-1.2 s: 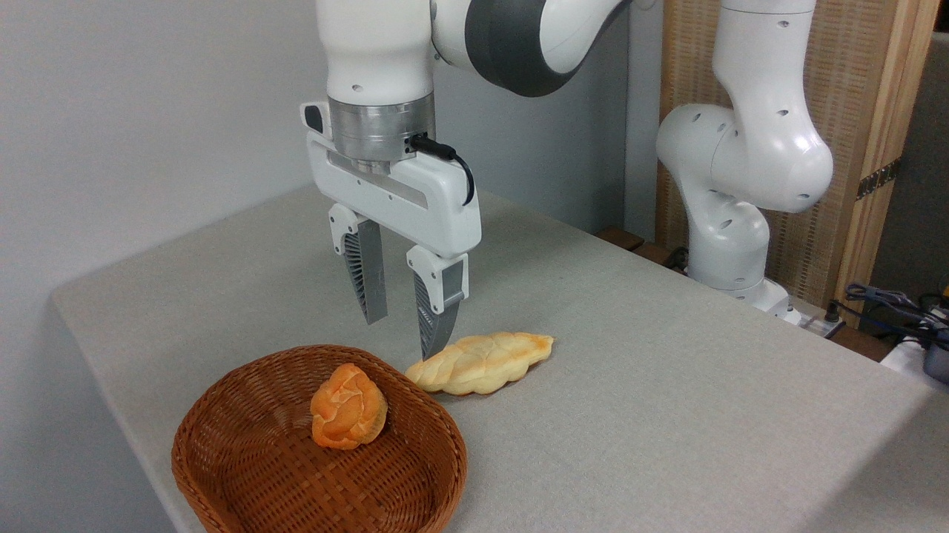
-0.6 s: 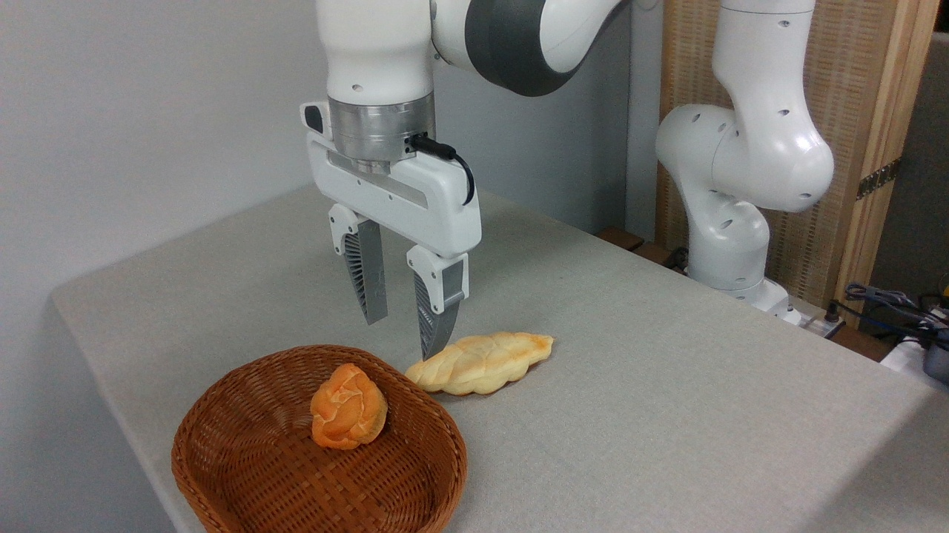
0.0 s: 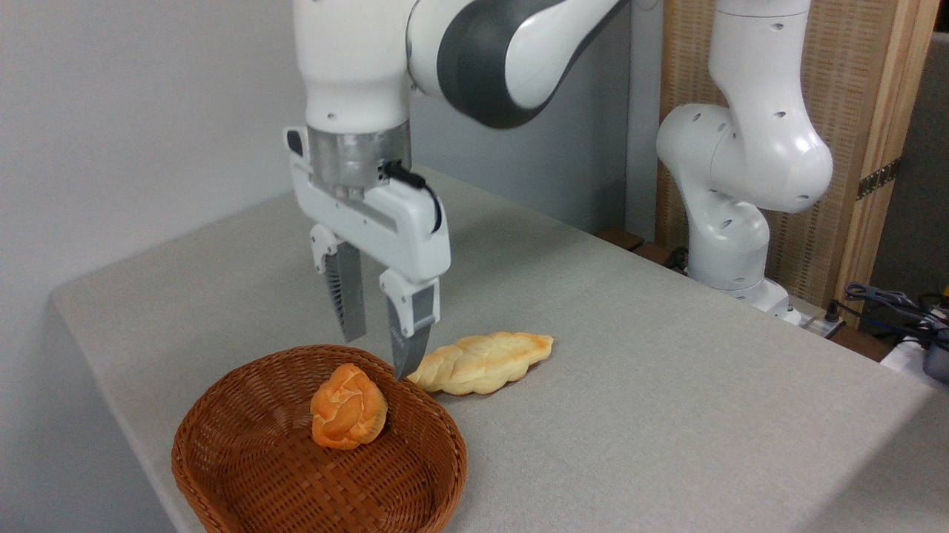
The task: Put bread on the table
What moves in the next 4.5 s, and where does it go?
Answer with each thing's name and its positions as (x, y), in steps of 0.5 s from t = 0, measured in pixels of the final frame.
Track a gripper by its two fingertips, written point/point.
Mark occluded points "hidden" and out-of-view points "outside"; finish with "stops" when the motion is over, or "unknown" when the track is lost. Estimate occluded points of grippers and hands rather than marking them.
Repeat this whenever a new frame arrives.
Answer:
round orange bread roll: (348, 407) (342, 407) (332, 398) (329, 403) (362, 372) (394, 340) (420, 320) (419, 325) (397, 330) (391, 332)
robot gripper: (353, 339)/(405, 378) (329, 388)/(371, 420) (325, 385)/(369, 425) (332, 388)/(356, 413) (363, 357)/(388, 381) (394, 326)/(420, 350) (420, 304)/(447, 327) (421, 313)/(447, 336) (376, 282)/(411, 314) (352, 295)/(402, 332)

